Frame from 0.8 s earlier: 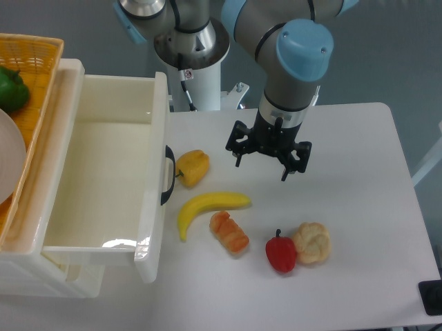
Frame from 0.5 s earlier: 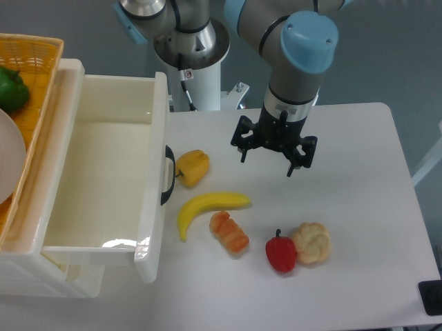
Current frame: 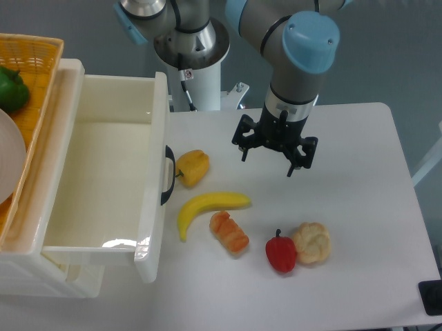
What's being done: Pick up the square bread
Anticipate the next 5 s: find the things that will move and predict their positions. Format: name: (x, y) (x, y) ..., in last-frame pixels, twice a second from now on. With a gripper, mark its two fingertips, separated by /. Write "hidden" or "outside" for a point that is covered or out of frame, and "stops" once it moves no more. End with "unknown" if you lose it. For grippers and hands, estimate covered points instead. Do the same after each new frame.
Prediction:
gripper: (287, 173)/(246, 158) (285, 179)/(245, 164) (278, 187)/(239, 177) (276, 192)/(238, 191) (277, 208)/(241, 214) (261, 220)/(225, 227) (254, 224)/(218, 229) (253, 225)/(218, 231) (252, 226)/(218, 232) (254, 226)/(219, 232) (249, 228)/(223, 232)

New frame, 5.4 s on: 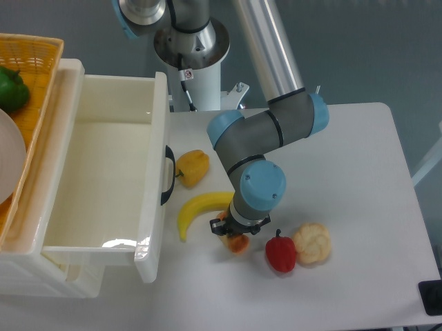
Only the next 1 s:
orange-brown oblong bread: (233, 233) (240, 237) (246, 228)
gripper: (237, 230)/(234, 230) (242, 231)/(242, 231) (249, 221)/(249, 221)

